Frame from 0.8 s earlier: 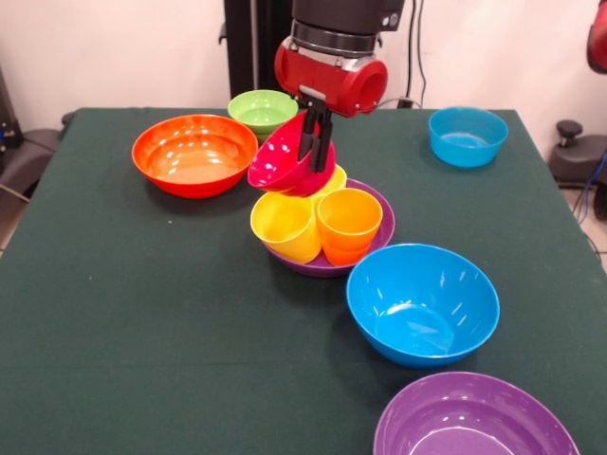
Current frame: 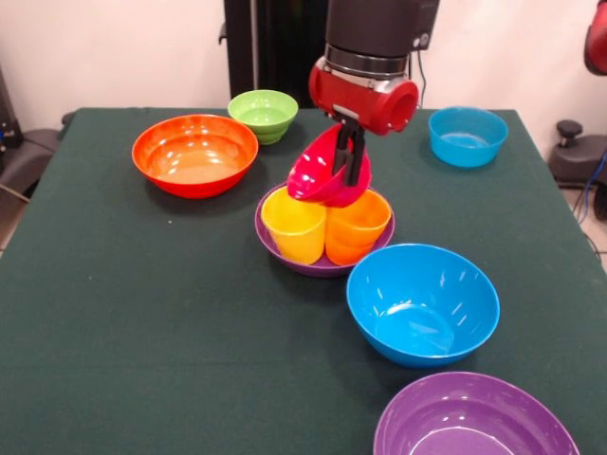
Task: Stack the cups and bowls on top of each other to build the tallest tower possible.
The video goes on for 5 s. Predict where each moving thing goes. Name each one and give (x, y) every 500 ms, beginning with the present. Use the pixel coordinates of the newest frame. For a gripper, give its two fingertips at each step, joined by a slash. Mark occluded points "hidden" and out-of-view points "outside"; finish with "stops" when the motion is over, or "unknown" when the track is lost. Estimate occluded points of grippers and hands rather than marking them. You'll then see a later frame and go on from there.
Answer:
pink bowl: (330, 168) (330, 174) (331, 178) (332, 177) (332, 176) (335, 178) (344, 194) (355, 214) (355, 174) (341, 157) (331, 155)
yellow cup: (295, 226) (296, 222) (296, 221) (295, 220) (295, 220) (295, 220) (295, 218) (294, 216) (294, 198) (289, 185) (282, 175)
yellow cup: (324, 197) (324, 195) (325, 193) (325, 192) (325, 191) (325, 191) (328, 190) (331, 188) (329, 174) (324, 163) (322, 157)
orange cup: (357, 226) (358, 223) (358, 222) (358, 221) (358, 221) (358, 222) (359, 221) (359, 220) (363, 194) (354, 183) (345, 178)
shallow purple bowl: (325, 227) (325, 227) (325, 227) (325, 227) (325, 227) (325, 227) (325, 227) (324, 227) (332, 211) (327, 200) (322, 194)
gripper: (341, 182)/(341, 182) (350, 195)/(350, 195) (349, 198)/(349, 198) (354, 199)/(354, 199) (359, 198)/(359, 198) (362, 199)/(362, 199) (382, 216)/(382, 216) (387, 228)/(387, 228) (389, 194)/(389, 194) (364, 178)/(364, 178) (349, 178)/(349, 178)

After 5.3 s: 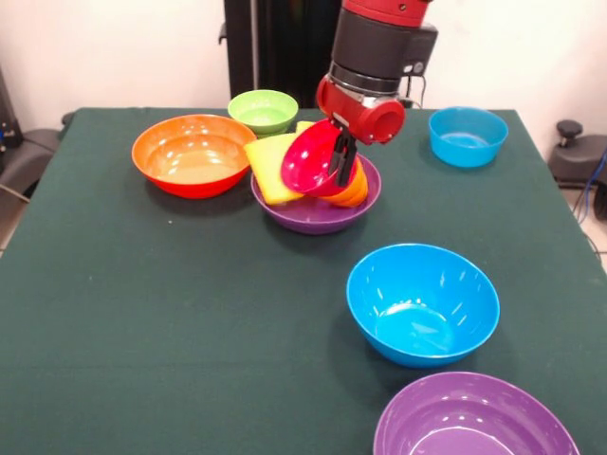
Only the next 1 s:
pink bowl: (319, 159) (305, 164) (310, 158)
yellow cup: (276, 168) (285, 150) (292, 144)
yellow cup: (322, 153) (330, 140) (335, 136)
orange cup: (340, 174) (342, 164) (347, 159)
shallow purple bowl: (316, 191) (319, 174) (323, 170)

